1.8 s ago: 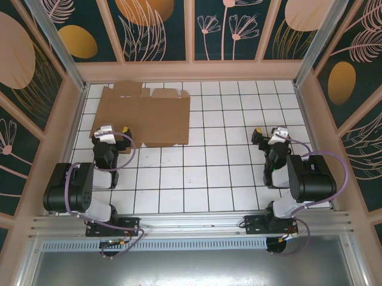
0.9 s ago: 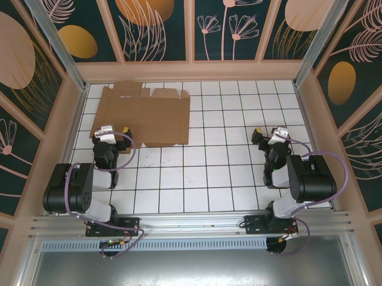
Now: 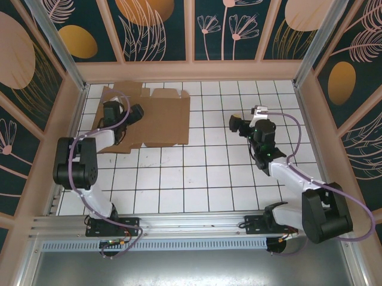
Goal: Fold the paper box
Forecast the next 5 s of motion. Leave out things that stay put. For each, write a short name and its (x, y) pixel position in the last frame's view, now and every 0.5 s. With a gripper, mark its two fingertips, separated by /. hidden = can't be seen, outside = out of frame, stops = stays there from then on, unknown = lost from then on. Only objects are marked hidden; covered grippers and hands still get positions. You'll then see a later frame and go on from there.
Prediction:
brown cardboard box blank: (141, 117) (146, 116) (161, 121) (170, 123) (170, 125) (176, 128) (193, 126) (200, 123) (205, 121) stops
robot's left gripper: (123, 117)/(139, 109) (143, 125)/(158, 118) (173, 129)/(188, 124) (135, 111)/(150, 104) (133, 129)/(146, 124) (131, 131)/(145, 125) (145, 138)/(160, 134) (143, 132)/(155, 125) (157, 126)/(158, 124) (168, 121)/(168, 121) (147, 126)/(154, 114)
robot's right gripper: (235, 115)/(256, 117) (232, 116)/(251, 118) (231, 118)/(250, 121) (214, 122)/(231, 123) (181, 134)/(197, 135) (194, 132)/(210, 135) (219, 114)/(234, 120) (225, 112)/(240, 118) (233, 125)/(246, 134) (223, 139)/(233, 150) (222, 140)/(232, 151)

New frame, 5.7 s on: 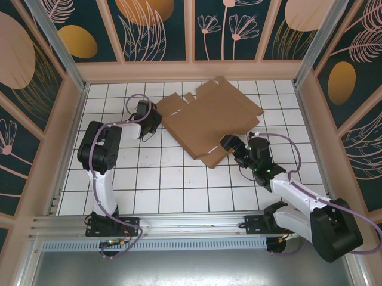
brown cardboard box blank: (210, 120) (211, 118) (211, 116) (210, 127) (208, 136) (208, 136) (207, 135) (201, 131) (193, 122) (195, 122) (198, 122)
robot's left gripper: (158, 118)/(158, 118) (153, 127)/(153, 127) (163, 123)/(163, 123) (158, 132)/(158, 132) (143, 145)/(151, 131) (153, 143)/(162, 137) (160, 139)/(160, 139) (153, 142)/(153, 142) (152, 144)/(152, 144) (158, 144)/(158, 144) (158, 145)/(158, 144)
robot's right gripper: (222, 139)/(233, 151) (216, 139)/(226, 149) (208, 142)/(216, 152) (215, 142)/(223, 153) (222, 144)/(231, 156) (225, 146)/(234, 158) (225, 146)/(234, 158) (219, 148)/(230, 158) (199, 157)/(212, 164) (207, 145)/(211, 156) (213, 149)/(214, 153)

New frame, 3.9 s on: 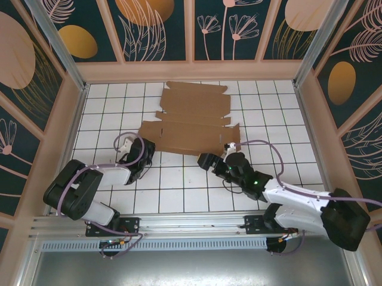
brown cardboard box blank: (192, 122) (195, 122) (197, 122) (198, 121) (186, 127) (168, 137) (167, 138) (167, 138) (169, 141) (175, 144) (180, 144)
robot's left gripper: (151, 144)/(151, 143) (158, 144)/(158, 144) (158, 144)/(158, 144) (148, 154)/(153, 138) (119, 155)/(131, 139) (142, 131)/(160, 123) (145, 125)/(161, 119) (148, 125)/(163, 119) (147, 131)/(162, 125) (160, 147)/(172, 140) (160, 152)/(174, 143)
robot's right gripper: (200, 157)/(212, 163) (204, 148)/(210, 159) (212, 148)/(213, 154) (219, 148)/(219, 148) (214, 146)/(214, 146) (209, 139)/(210, 140) (214, 144)/(222, 150) (202, 151)/(208, 158) (203, 155)/(203, 155) (219, 137)/(220, 138) (219, 127)/(227, 129)

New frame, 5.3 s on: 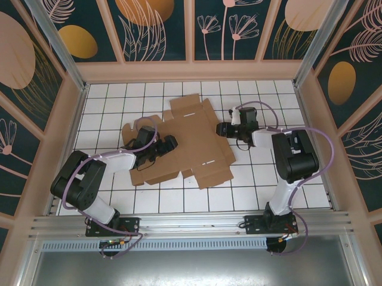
brown cardboard box blank: (180, 144) (179, 144) (178, 145) (177, 149) (175, 154) stops
robot's left gripper: (160, 152)/(174, 143) (159, 150)/(174, 141) (162, 115)/(180, 109) (179, 90)/(196, 92) (189, 91)/(204, 96) (190, 104)/(199, 106) (190, 109)/(201, 109) (193, 108)/(203, 107) (181, 103)/(197, 102) (150, 113)/(168, 110) (159, 120)/(173, 117)
robot's right gripper: (217, 129)/(225, 129) (218, 130)/(218, 130) (217, 129)/(217, 129) (216, 129)/(216, 129) (211, 131)/(211, 131) stops

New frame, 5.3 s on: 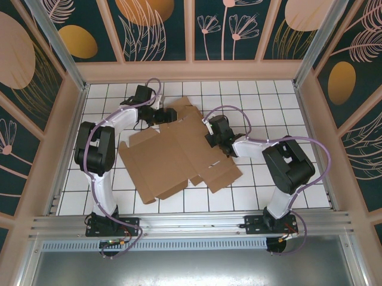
brown cardboard box blank: (177, 152) (178, 156) (179, 156) (181, 155) (181, 157) (185, 153) (191, 145) (198, 137) (198, 136) (197, 138) (197, 140)
robot's left gripper: (163, 121)/(176, 119) (166, 137)/(178, 134) (146, 105)/(163, 102) (138, 103)/(155, 98) (138, 105)/(156, 101) (138, 105)/(156, 102) (126, 105)/(143, 98) (127, 97)/(142, 90) (135, 93)/(148, 87) (140, 96)/(152, 91) (156, 99)/(166, 97)
robot's right gripper: (213, 131)/(213, 131) (213, 131)/(213, 131) (212, 129)/(212, 129) (213, 124)/(213, 124) (214, 135)/(218, 132) (218, 139)/(218, 139) (223, 121)/(223, 121) (223, 109)/(223, 109) (218, 108)/(218, 108) (213, 110)/(213, 110) (214, 110)/(214, 110)

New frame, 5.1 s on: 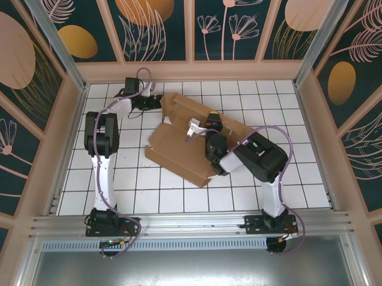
brown cardboard box blank: (197, 140) (198, 141) (198, 141) (198, 141) (198, 141) (198, 141) (197, 142) (196, 142) (194, 144) (198, 148) (203, 151)
robot's left gripper: (157, 105)/(167, 103) (158, 107)/(167, 108) (160, 108)/(169, 112) (164, 111)/(171, 115) (169, 111)/(174, 115) (173, 112)/(177, 116) (173, 113)/(176, 115) (175, 111)/(178, 113) (177, 113)/(177, 113) (179, 115)/(179, 115) (181, 125)/(181, 125)
robot's right gripper: (214, 111)/(214, 111) (214, 111)/(214, 111) (214, 111)/(214, 111) (214, 111)/(214, 111) (213, 111)/(213, 111) (213, 111)/(213, 111) (214, 112)/(214, 112) (214, 112)/(214, 111) (210, 115)/(212, 110) (185, 122)/(199, 107) (190, 98)/(206, 96)

